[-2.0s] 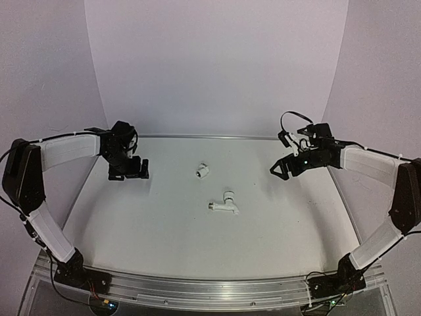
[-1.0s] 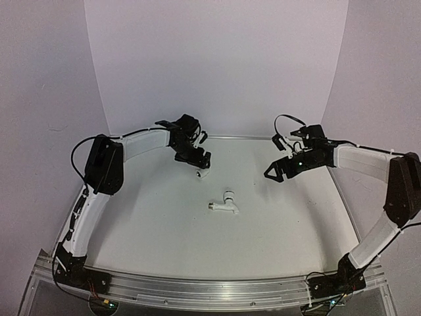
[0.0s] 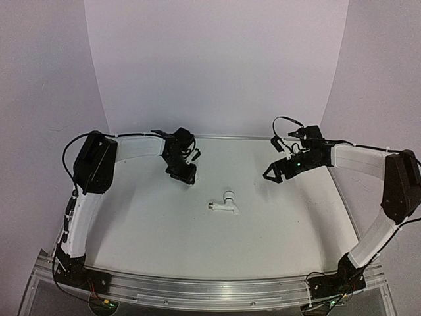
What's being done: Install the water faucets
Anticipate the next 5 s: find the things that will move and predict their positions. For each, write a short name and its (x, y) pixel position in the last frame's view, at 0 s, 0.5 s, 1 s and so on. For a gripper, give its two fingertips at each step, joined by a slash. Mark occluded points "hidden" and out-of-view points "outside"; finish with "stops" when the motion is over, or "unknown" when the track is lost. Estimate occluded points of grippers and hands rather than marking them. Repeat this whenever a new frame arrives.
white elbow pipe fitting: (192, 178) (168, 196) (170, 197) (170, 196) (170, 196) (169, 198) (164, 185) (157, 182) (149, 200) (151, 216) (157, 218)
robot's left gripper: (185, 181)/(193, 184) (153, 197)/(175, 205) (160, 193)/(181, 201) (170, 191)/(185, 197) (167, 193)/(181, 199) (168, 195)/(178, 199) (162, 182)/(173, 186) (153, 172)/(164, 175) (143, 185)/(154, 188) (146, 201)/(157, 206) (153, 209)/(166, 216)

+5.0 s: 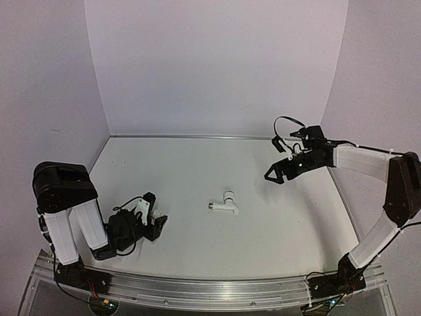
white faucet with brass thread: (226, 204) (226, 204) (226, 204) (226, 204) (226, 204) (226, 204) (225, 203) (225, 202) (237, 185) (246, 185) (250, 183)
robot's left gripper: (153, 209)/(166, 216) (152, 192)/(176, 202) (174, 177)/(195, 193) (200, 194)/(212, 211) (207, 196)/(214, 210) (208, 201)/(213, 212) (211, 203)/(214, 212) (213, 204)/(214, 210) (223, 183)/(224, 191) (230, 183)/(231, 192) (235, 182)/(236, 191)
robot's right gripper: (266, 177)/(281, 169) (266, 177)/(281, 169) (254, 181)/(268, 171) (249, 187)/(261, 179) (249, 188)/(261, 180) (252, 184)/(263, 177) (257, 182)/(268, 176) (260, 181)/(270, 176) (253, 180)/(258, 177) (249, 185)/(250, 183) (249, 185)/(249, 184)

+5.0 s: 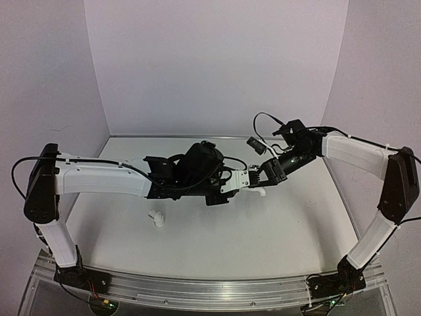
white faucet with brass thread: (251, 182) (252, 177) (254, 166) (254, 160) (254, 159) (255, 158) (260, 159) (265, 160) (268, 163) stops
robot's left gripper: (235, 182)/(236, 191) (236, 177)/(237, 186) (237, 172)/(239, 181) (237, 162)/(240, 171) (236, 163)/(240, 172) (237, 163)/(240, 172) (224, 161)/(235, 192) (174, 176)/(188, 200) (153, 201)/(164, 220) (159, 202)/(163, 224) (156, 211)/(157, 230)
robot's right gripper: (249, 185)/(249, 184) (248, 184)/(248, 183) (248, 178)/(248, 177) (248, 162)/(248, 162) (248, 165)/(248, 165) (248, 164)/(248, 164) (248, 163)/(248, 163) (262, 164)/(263, 164) (265, 168)/(267, 167) stops

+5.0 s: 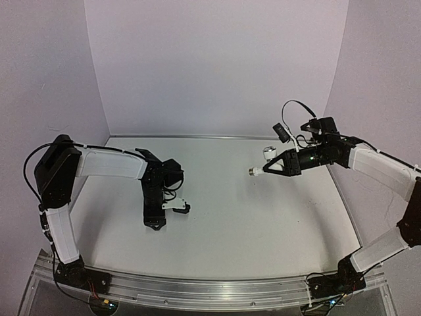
white elbow pipe fitting: (157, 218) (157, 218) (161, 221) (197, 169) (204, 144) (206, 123) (206, 123) (210, 129) (211, 131) (208, 125) (206, 118)
white faucet with brass thread: (268, 164) (268, 165) (268, 165) (271, 138) (270, 123) (268, 110) (258, 110) (250, 116) (248, 110) (247, 93) (246, 89)
robot's left gripper: (157, 212)/(157, 230) (158, 217)/(158, 229) (162, 219)/(164, 227) (201, 167)/(206, 173) (216, 135)/(217, 135) (218, 124)/(215, 121) (219, 125)/(215, 120) (224, 133)/(219, 128) (224, 133)/(220, 128) (221, 125)/(215, 121) (219, 115)/(212, 112)
robot's right gripper: (265, 169)/(266, 167) (264, 169)/(265, 168) (264, 169)/(266, 167) (267, 143)/(268, 141) (268, 124)/(267, 121) (262, 118)/(259, 114) (251, 118)/(248, 113) (243, 125)/(241, 119) (246, 109)/(244, 102) (241, 99)/(239, 94) (238, 96)/(236, 92)

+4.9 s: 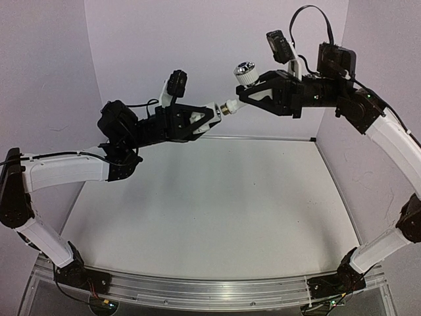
white elbow pipe fitting: (206, 118) (207, 117) (208, 115) (209, 114) (207, 112) (203, 109) (204, 118) (206, 129) (206, 130) (204, 130) (202, 132)
white faucet with brass thread: (247, 89) (243, 88) (240, 84) (239, 82) (241, 84) (245, 90) (245, 100) (243, 108) (243, 108) (242, 108) (241, 111)
robot's left gripper: (219, 116)/(212, 113) (220, 114)/(214, 112) (220, 111)/(214, 108) (222, 110)/(216, 107) (223, 110)/(217, 108) (215, 102)/(209, 101) (216, 115)/(213, 113) (220, 131)/(219, 129) (219, 126)/(216, 125) (217, 126)/(215, 125) (214, 127)/(213, 130)
robot's right gripper: (241, 95)/(238, 91) (237, 93)/(234, 89) (235, 89)/(232, 85) (233, 85)/(231, 82) (234, 90)/(232, 86) (237, 102)/(234, 98) (237, 111)/(235, 106) (237, 120)/(235, 114) (237, 116)/(234, 110) (237, 118)/(235, 113) (235, 120)/(232, 117)

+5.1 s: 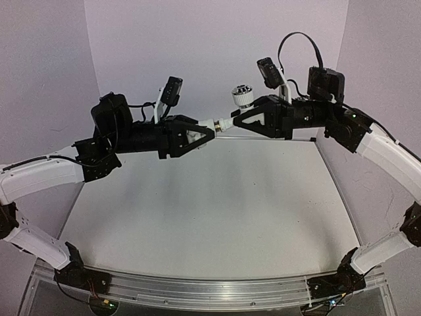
white elbow pipe fitting: (201, 132) (203, 145) (199, 141) (195, 135) (193, 142) (188, 129) (190, 134) (189, 143) (190, 150) (190, 155) (189, 159)
white faucet with brass thread: (241, 112) (236, 119) (232, 117) (230, 114) (230, 122) (233, 126) (234, 132) (235, 139) (237, 145) (236, 151) (234, 154)
robot's left gripper: (214, 130)/(214, 134) (215, 144)/(217, 154) (206, 134)/(210, 144) (203, 128)/(207, 138) (202, 136)/(205, 145) (198, 119)/(203, 129) (200, 131)/(203, 139) (197, 140)/(200, 141) (202, 153)/(204, 151) (205, 159)/(206, 157) (200, 160)/(202, 163)
robot's right gripper: (234, 122)/(232, 119) (228, 129)/(226, 127) (222, 121)/(220, 119) (223, 123)/(221, 120) (224, 133)/(222, 131) (225, 141)/(223, 138) (227, 149)/(225, 145) (228, 155)/(226, 150) (231, 163)/(230, 158) (232, 167)/(231, 161) (228, 170)/(227, 166)

